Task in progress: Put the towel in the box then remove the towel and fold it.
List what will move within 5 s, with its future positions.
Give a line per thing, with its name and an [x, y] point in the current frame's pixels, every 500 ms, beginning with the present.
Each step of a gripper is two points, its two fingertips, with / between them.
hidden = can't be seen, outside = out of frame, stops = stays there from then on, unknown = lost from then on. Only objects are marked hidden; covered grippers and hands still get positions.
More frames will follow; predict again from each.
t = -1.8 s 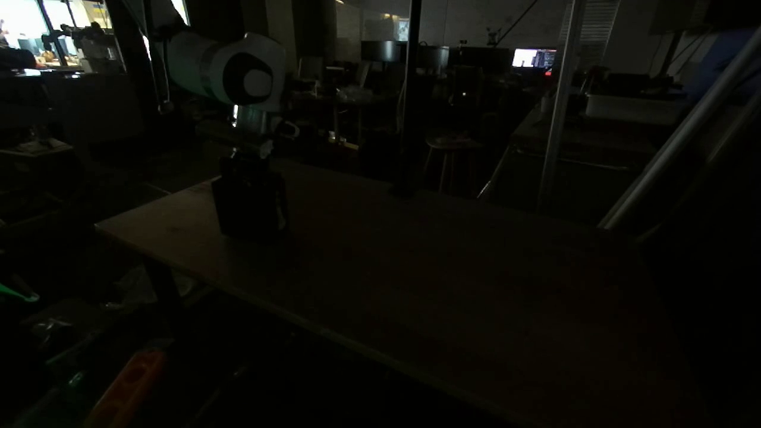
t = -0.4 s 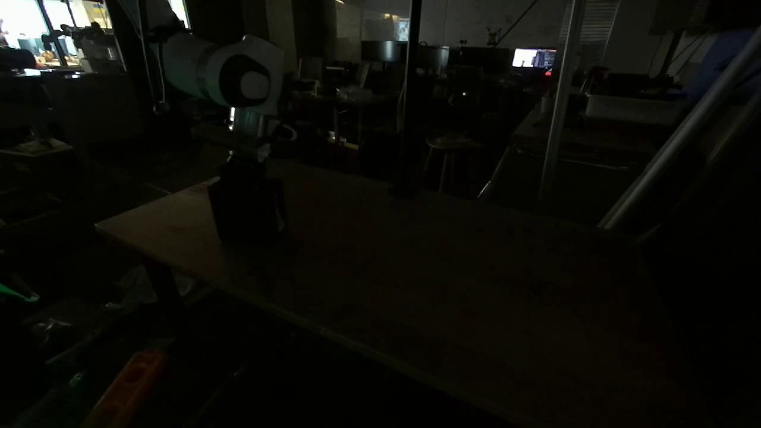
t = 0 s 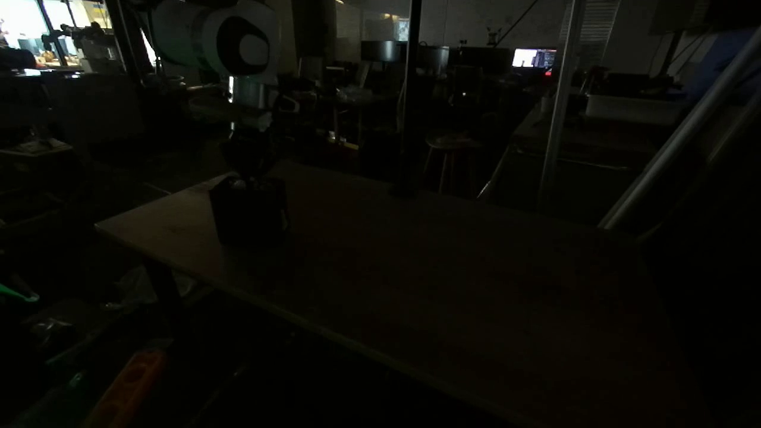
black box: [250, 212] [251, 201] [258, 185] [261, 178] [256, 181] [256, 182] [259, 188] [262, 189] [263, 192] [262, 198] [262, 202]
white towel: [250, 204] [254, 190] [259, 170] [262, 161] [258, 164] [258, 167] [262, 174] [264, 175] [265, 178] [262, 181] [261, 182]
gripper: [248, 192]/[245, 191] [250, 170]/[246, 169] [256, 147]/[252, 147] [258, 135]/[254, 135] [253, 140]/[249, 140] [254, 145]/[250, 144] [256, 152]/[253, 152] [260, 153]/[256, 152] [258, 158]/[255, 157] [255, 169]/[252, 168] [259, 158]/[255, 158]

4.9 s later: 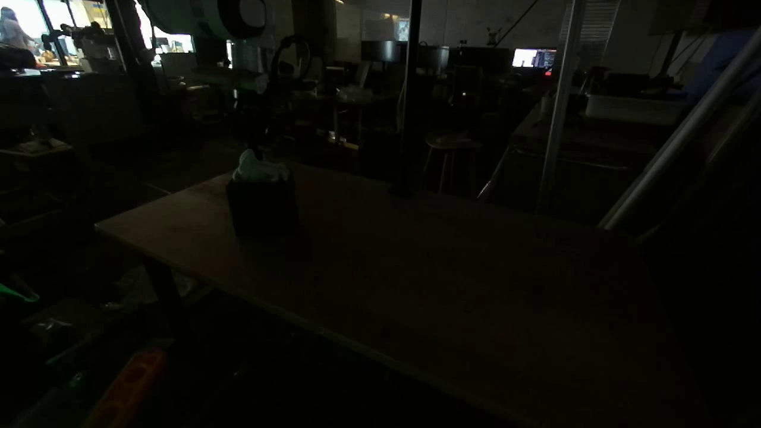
black box: [262, 203] [264, 190] [263, 186] [261, 192] [260, 199] stops
white towel: [260, 184] [263, 169] [263, 164] [261, 169] [258, 175] [259, 169] [258, 152] [262, 137] [273, 118] [275, 106] [262, 106]
gripper: [258, 160]/[255, 160] [262, 142]/[258, 142] [262, 137]/[259, 137] [259, 154]/[255, 153] [255, 160]/[251, 159] [257, 142]/[254, 141] [261, 113]/[257, 113] [262, 104]/[258, 104] [277, 69]/[272, 70] [279, 48]/[275, 49] [265, 43]/[261, 45]

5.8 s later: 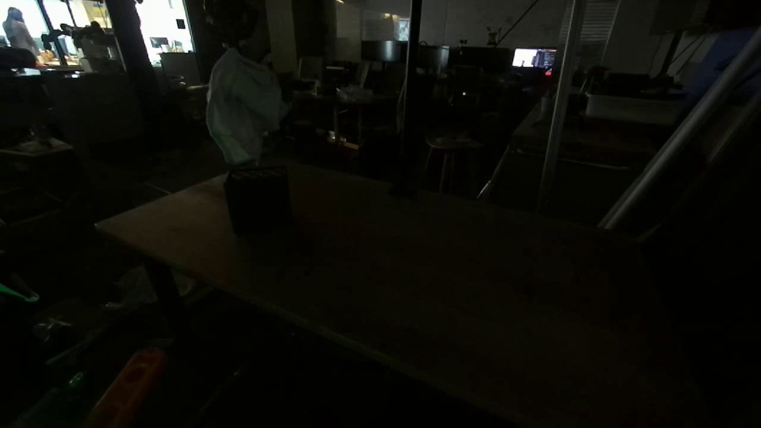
white towel: [241, 107] [228, 119] [227, 138] [239, 177] [242, 193] stops
gripper: [244, 61]/[240, 61] [228, 77]/[224, 77] [229, 97]/[226, 97] [244, 120]/[237, 121] [257, 118]/[231, 119] [271, 115]/[239, 114] [285, 134]/[253, 132] [283, 151]/[253, 147] [253, 151]/[228, 149] [243, 159]/[219, 156] [253, 172]/[230, 168]

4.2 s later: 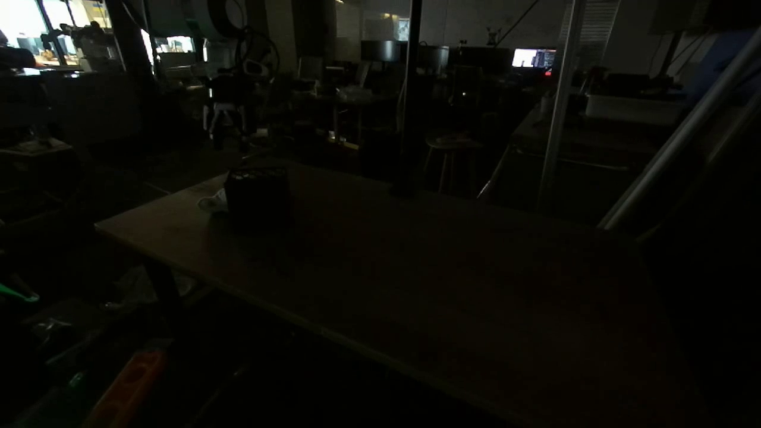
black box: [258, 200] [258, 200] [258, 200] [258, 200] [258, 200] [258, 200] [263, 200] [273, 202] [296, 209] [313, 209] [318, 196]
gripper: [244, 153]/[220, 151] [246, 164]/[223, 161] [256, 175]/[232, 171] [255, 168]/[230, 163] [254, 170]/[228, 165] [253, 179]/[226, 174] [249, 188]/[228, 185] [244, 194]/[238, 192] [266, 199]/[259, 198] [289, 200]/[282, 197] [299, 182]/[294, 180]

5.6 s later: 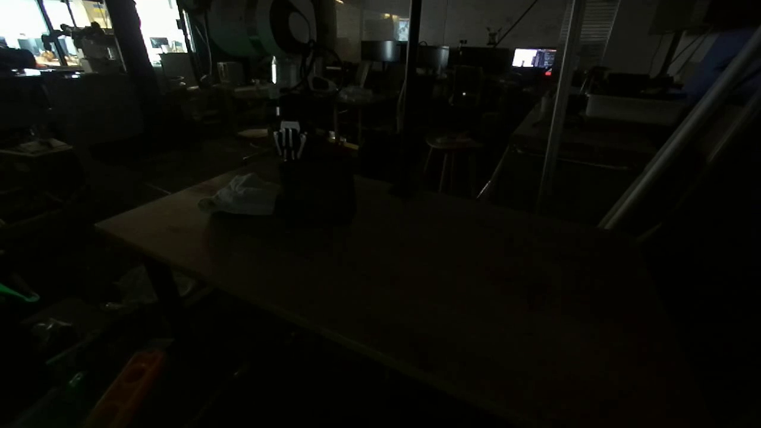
black box: [317, 190] [321, 187] [335, 191] [337, 197] [339, 203] stops
gripper: [298, 179]/[293, 178] [303, 174]/[298, 173] [319, 176]/[316, 175] [326, 182]/[324, 179] [325, 192]/[323, 189] [328, 191]/[320, 182] [329, 173]/[315, 164] [302, 129]/[282, 128] [274, 131]/[248, 127] [251, 149]/[218, 144] [236, 160]/[198, 155]

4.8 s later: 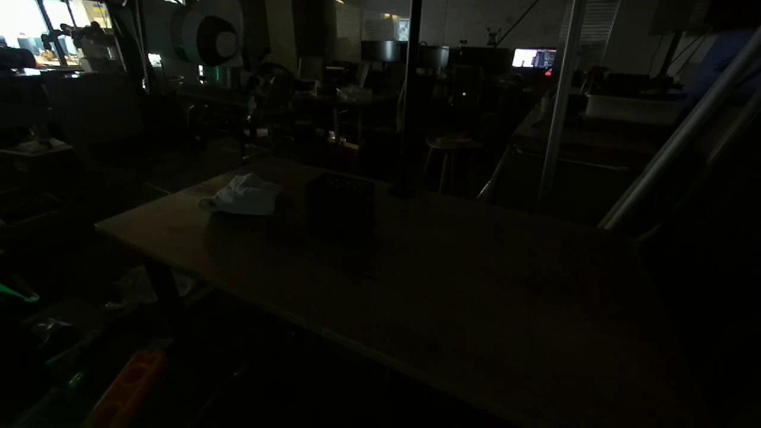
white towel: [243, 196] [243, 196] [243, 196] [243, 196] [243, 196] [242, 196] [240, 197] [237, 198] [235, 198] [236, 196] [266, 185]
gripper: [242, 155]/[206, 150] [232, 166]/[194, 163] [238, 179]/[203, 177] [253, 182]/[222, 179] [266, 186]/[237, 184] [272, 187]/[245, 184] [270, 192]/[244, 189] [264, 195]/[242, 193] [253, 196]/[246, 196] [245, 192]/[244, 192] [276, 172]/[274, 172]

